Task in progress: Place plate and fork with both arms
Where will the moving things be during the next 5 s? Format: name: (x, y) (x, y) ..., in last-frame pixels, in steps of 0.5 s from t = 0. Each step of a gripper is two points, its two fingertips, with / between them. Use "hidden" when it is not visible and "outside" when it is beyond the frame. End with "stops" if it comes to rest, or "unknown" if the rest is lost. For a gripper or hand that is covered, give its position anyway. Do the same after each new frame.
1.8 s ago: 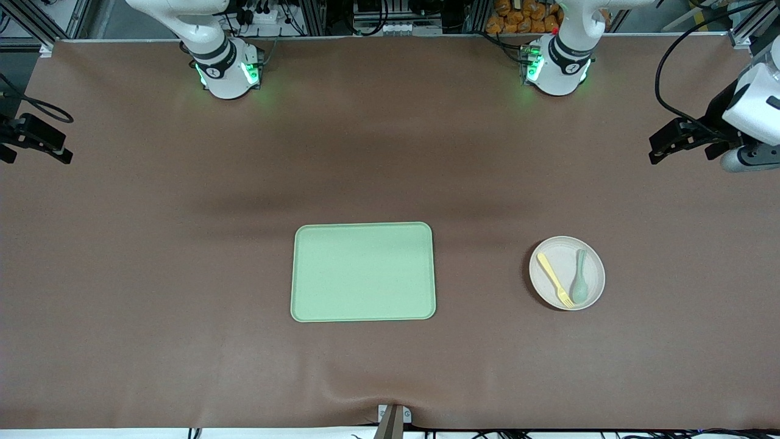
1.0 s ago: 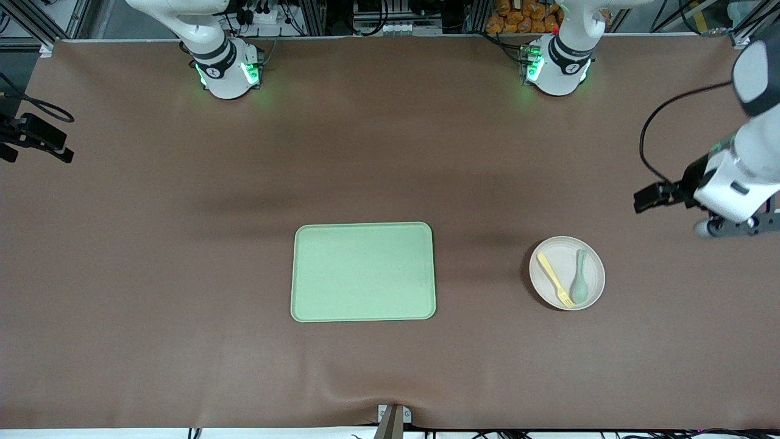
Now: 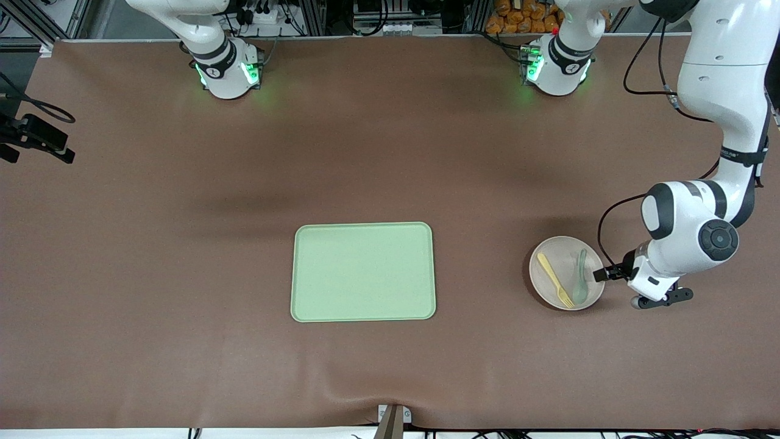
round beige plate: (567, 273) (567, 274) (567, 276) (558, 283) (526, 281) (461, 273) (426, 276) (392, 278) stops
yellow fork: (556, 280) (556, 281) (556, 282) (551, 289) (519, 288) (453, 281) (420, 284) (386, 286) stops
pale green spoon: (581, 277) (582, 277) (583, 278) (574, 283) (545, 281) (480, 273) (445, 274) (409, 276) stops
robot's left gripper: (598, 278)/(625, 272) (598, 276)/(615, 271) (597, 273)/(602, 272) (590, 275)/(593, 274) (571, 273)/(573, 273) (495, 264)/(497, 264) (435, 258)/(437, 257) (422, 266)/(423, 265) (421, 266)/(423, 266) (417, 264)/(424, 261) (411, 267)/(438, 259)
robot's right gripper: (19, 158)/(71, 159) (19, 158)/(71, 159) (19, 158)/(70, 159) (19, 158)/(70, 159) (19, 158)/(70, 159) (19, 158)/(70, 159) (19, 158)/(71, 159) (21, 160)/(72, 161) (25, 164)/(76, 164) (46, 178)/(93, 178) (78, 194)/(125, 191)

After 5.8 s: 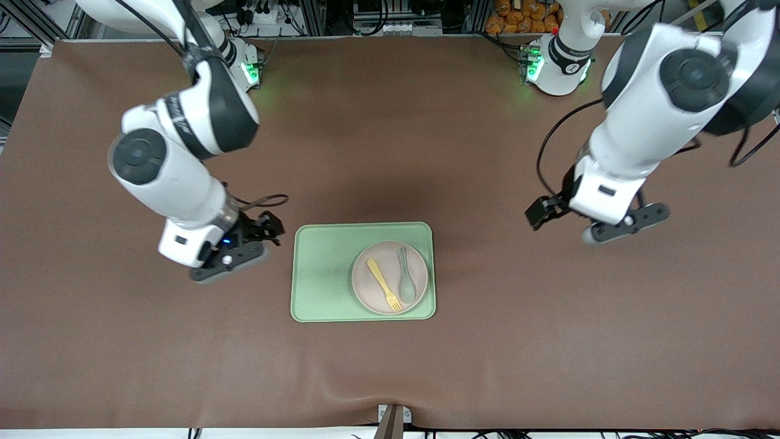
robot's left gripper: (536, 224)/(578, 210) (607, 174)/(654, 160) (632, 157)/(682, 147) (662, 156)/(713, 146) (658, 154)/(710, 146) stops
robot's right gripper: (236, 260)/(277, 243) (311, 287)/(346, 270) (343, 293)/(370, 278) (357, 293)/(373, 284) (361, 291)/(380, 280) (365, 290)/(383, 279) (368, 290)/(386, 279) (371, 288)/(387, 278) (376, 285)/(386, 279) stops

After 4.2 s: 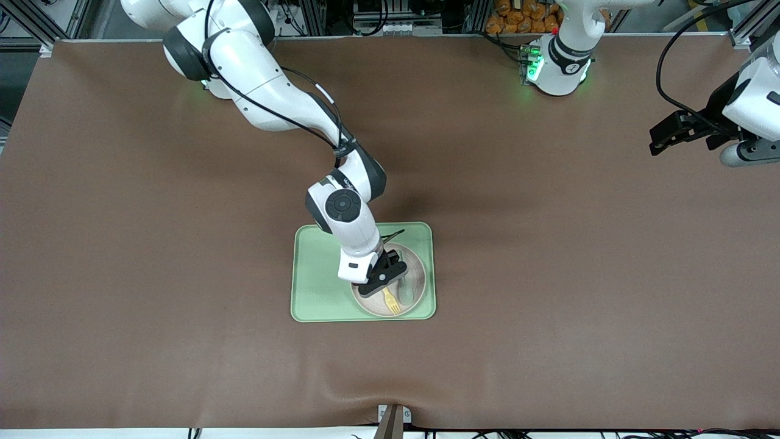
yellow fork: (384, 287) (383, 289) (382, 288) (371, 291) (344, 291) (323, 287) stops
robot's left gripper: (654, 151)/(705, 146) (655, 152)/(707, 147) (656, 153)/(707, 147) (653, 153)/(704, 147) (648, 154)/(700, 149) (641, 154)/(693, 150) (637, 154)/(689, 151) (630, 153)/(682, 151) stops
robot's right gripper: (377, 286)/(385, 281) (376, 287)/(382, 284) (376, 285)/(382, 282) (368, 285)/(374, 282) (327, 287)/(334, 285) (315, 283)/(322, 281) (312, 280)/(318, 279) (311, 278)/(328, 274) (294, 286)/(329, 280) (225, 286)/(263, 283) (156, 272)/(198, 269)

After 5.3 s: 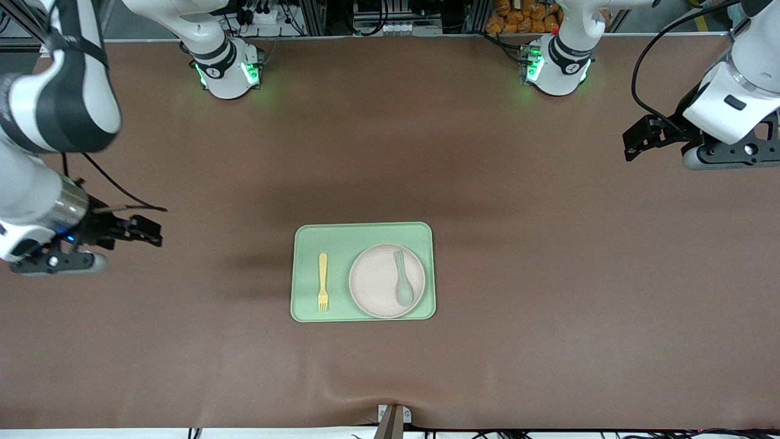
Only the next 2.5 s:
robot's right gripper: (113, 244)/(157, 242) (70, 190)/(117, 188) (67, 166)/(113, 165) (42, 173)/(90, 174) stops

